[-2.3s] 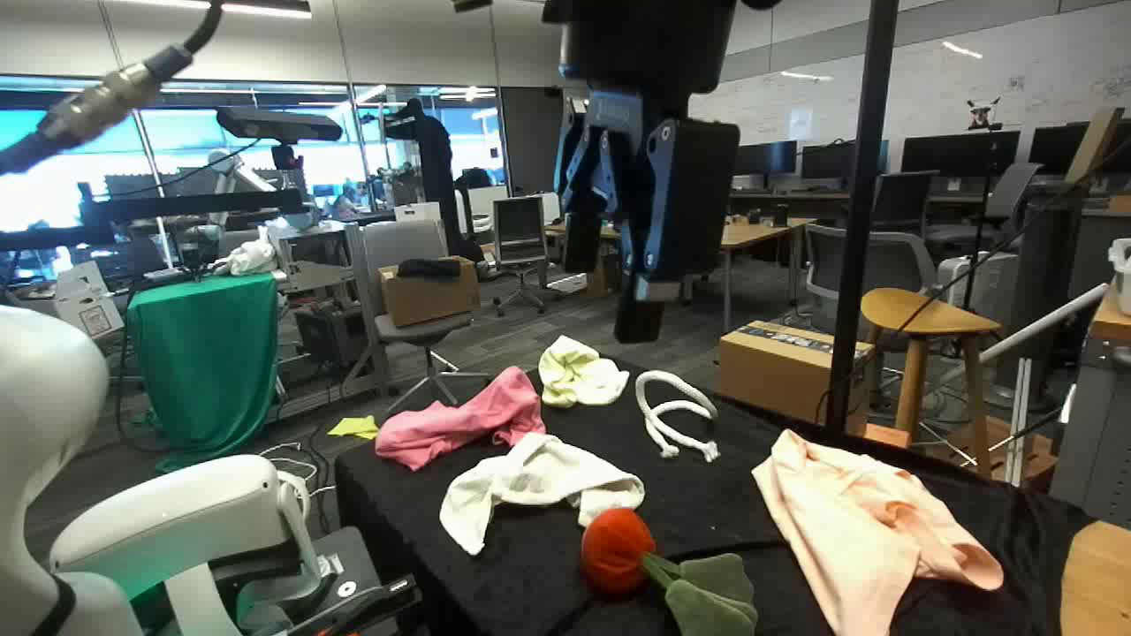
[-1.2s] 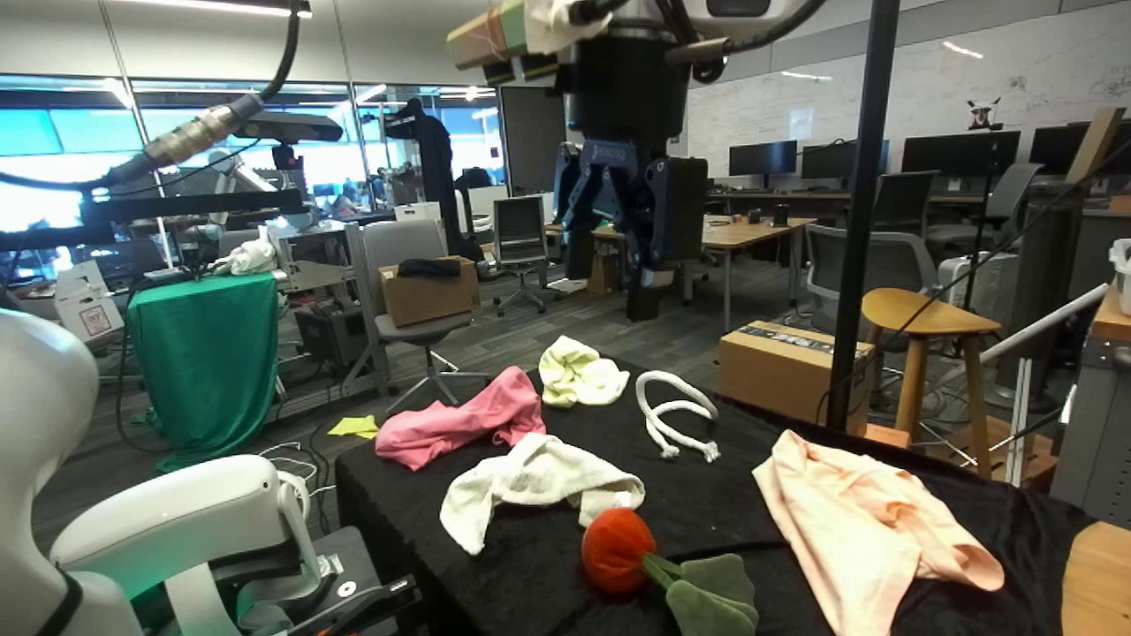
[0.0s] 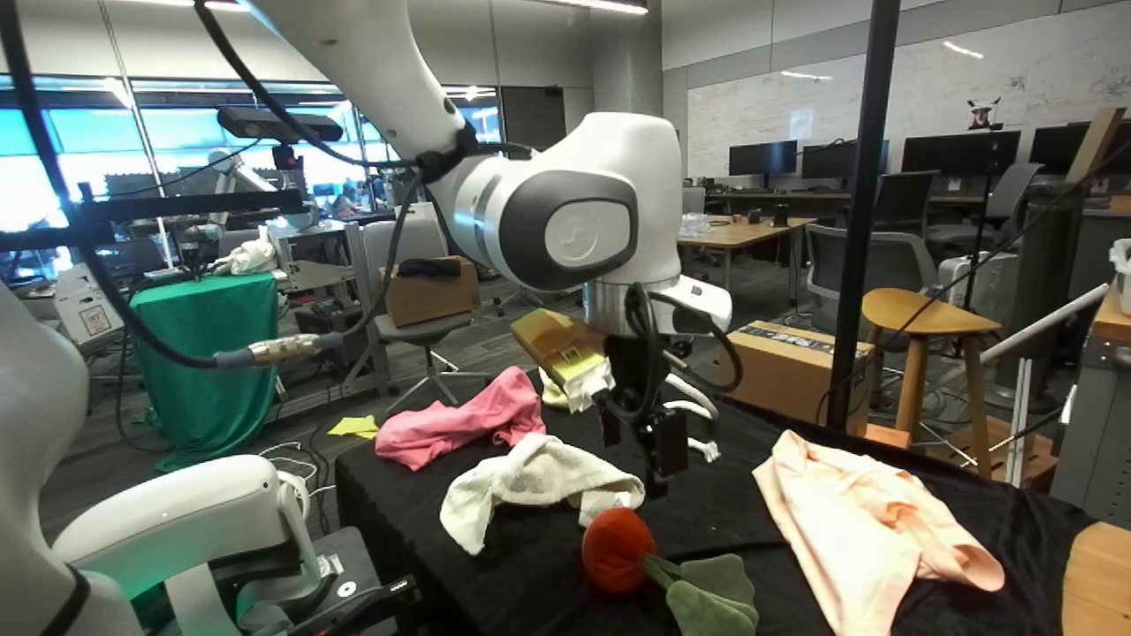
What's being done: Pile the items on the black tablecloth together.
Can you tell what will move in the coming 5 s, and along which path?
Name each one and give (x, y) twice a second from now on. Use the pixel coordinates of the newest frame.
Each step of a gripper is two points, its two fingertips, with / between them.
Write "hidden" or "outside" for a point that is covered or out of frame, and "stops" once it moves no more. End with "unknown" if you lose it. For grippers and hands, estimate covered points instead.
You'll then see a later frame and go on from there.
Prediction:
red plush radish with green leaves: (666, 572) (666, 572) (666, 572) (666, 572) (665, 572) (662, 571) (659, 569) (655, 502) (650, 435) (650, 407) (648, 406)
gripper: (658, 493)/(613, 447) (684, 545)/(641, 493) (693, 585)/(652, 528) (680, 581)/(643, 525) (649, 577)/(621, 520) (636, 560)/(620, 522) (628, 547)/(624, 536) (645, 490)/(641, 484) (634, 408)/(630, 405) (640, 386)/(635, 383) (637, 390)/(633, 387)

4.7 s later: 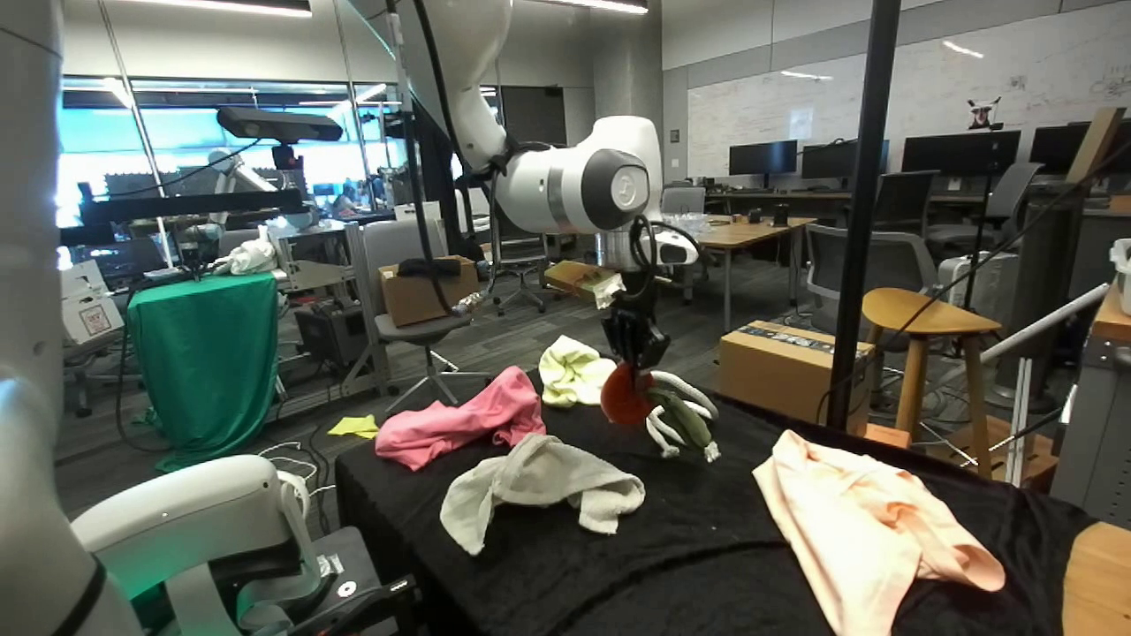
red plush radish with green leaves: (650, 406) (647, 408) (643, 440) stops
gripper: (640, 389)/(635, 387) (637, 390)/(633, 388) (645, 400)/(629, 387) (643, 391)/(614, 372) (591, 342)/(553, 336) (572, 317)/(530, 317) (567, 325)/(523, 324) (555, 346)/(514, 341) (550, 355)/(512, 347) (558, 350)/(522, 340) (561, 351)/(528, 339)

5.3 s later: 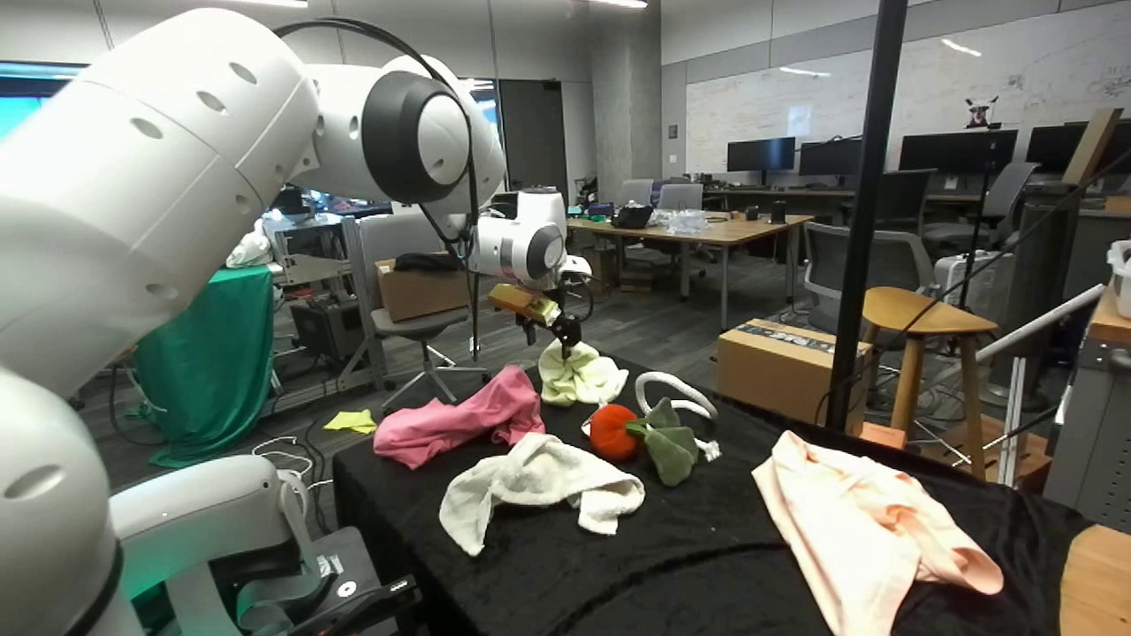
light green cloth: (580, 375) (580, 376) (581, 376) (580, 374) (580, 348) (589, 322) (630, 311) (642, 336) (645, 372) (649, 393) (652, 414)
gripper: (566, 356)/(533, 343) (578, 360)/(546, 348) (576, 366)/(558, 359) (569, 357)/(567, 356) (576, 313)/(573, 313) (593, 268)/(590, 268) (632, 249)/(629, 249) (646, 290)/(642, 290) (640, 348)/(636, 348) (626, 368)/(613, 367) (636, 352)/(603, 348)

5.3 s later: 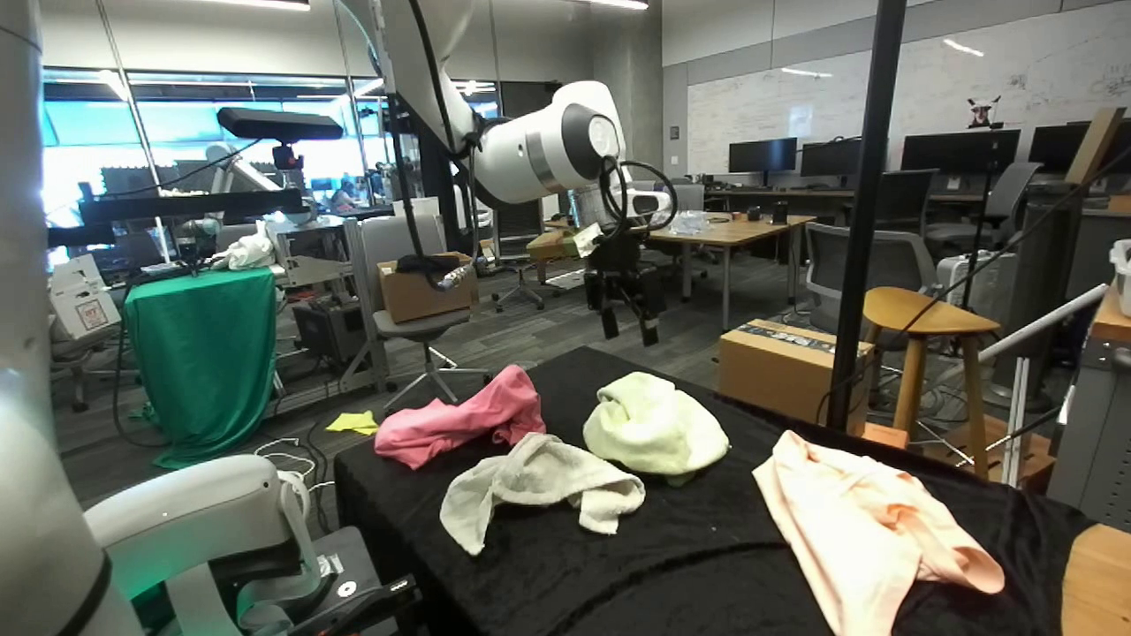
gripper: (653, 343)/(616, 337) (709, 356)/(662, 343) (779, 396)/(707, 377) (794, 440)/(718, 418) (794, 456)/(724, 431) (838, 462)/(766, 443) (871, 464)/(796, 452) (876, 477)/(800, 460) (853, 488)/(779, 462) (832, 486)/(761, 455) (844, 500)/(772, 470)

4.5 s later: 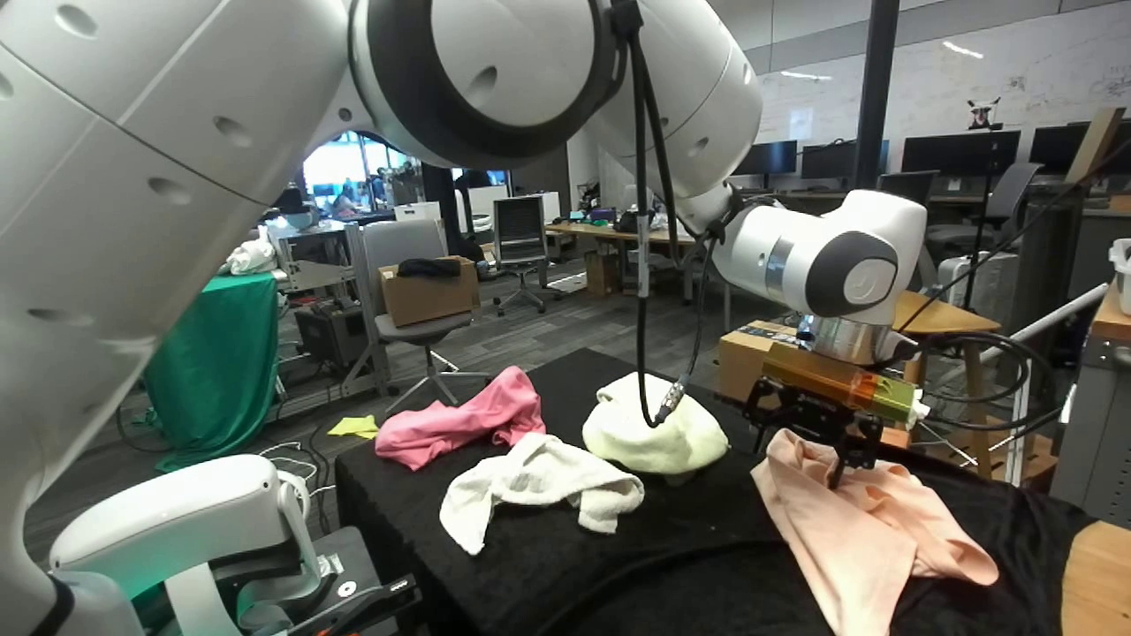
peach cloth: (862, 526) (867, 530) (870, 532) (867, 523) (854, 502) (817, 462) (717, 397) (666, 387) (660, 424) stops
gripper: (832, 486)/(761, 456) (845, 500)/(773, 470) (852, 501)/(794, 478) (833, 491)/(817, 484) (839, 443)/(830, 440) (798, 393)/(788, 391) (703, 329)/(695, 328) (643, 319)/(636, 318) (641, 327)/(618, 323) (635, 328)/(588, 318) (556, 359)/(517, 346)

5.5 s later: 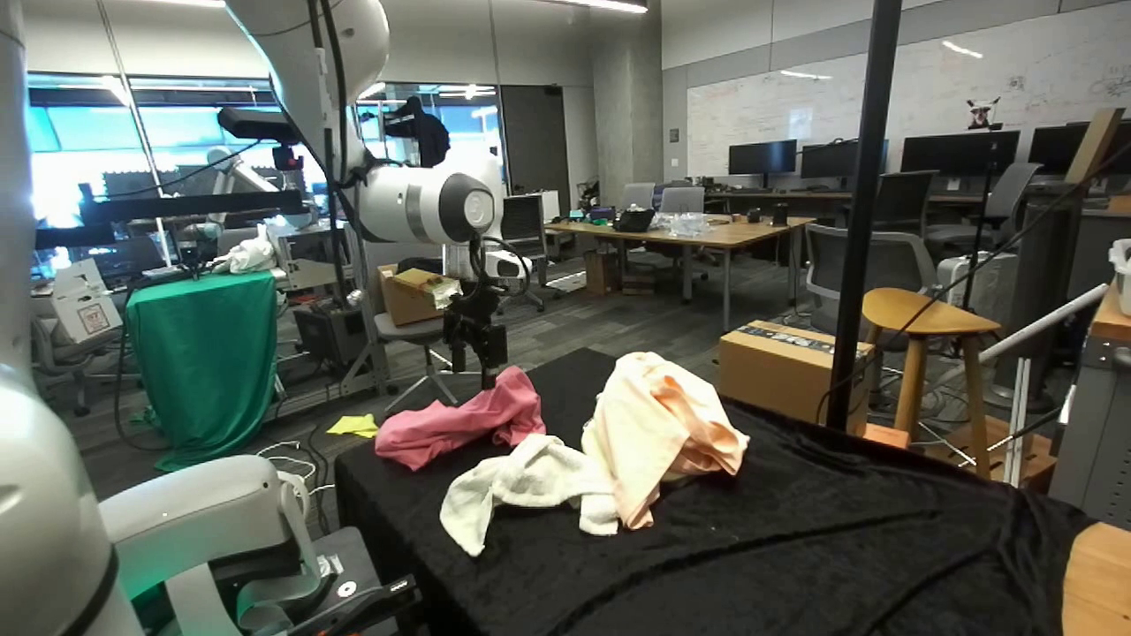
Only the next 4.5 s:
pink cloth: (465, 420) (465, 420) (465, 420) (469, 420) (471, 421) (472, 422) (474, 422) (504, 416) (543, 401) (576, 389)
gripper: (490, 386)/(461, 371) (479, 410)/(456, 389) (491, 411)/(467, 389) (514, 405)/(485, 389) (520, 405)/(489, 391) (526, 404)/(501, 394) (523, 405)/(516, 403) (550, 389)/(547, 389) (575, 353)/(572, 353) (627, 332)/(625, 332)

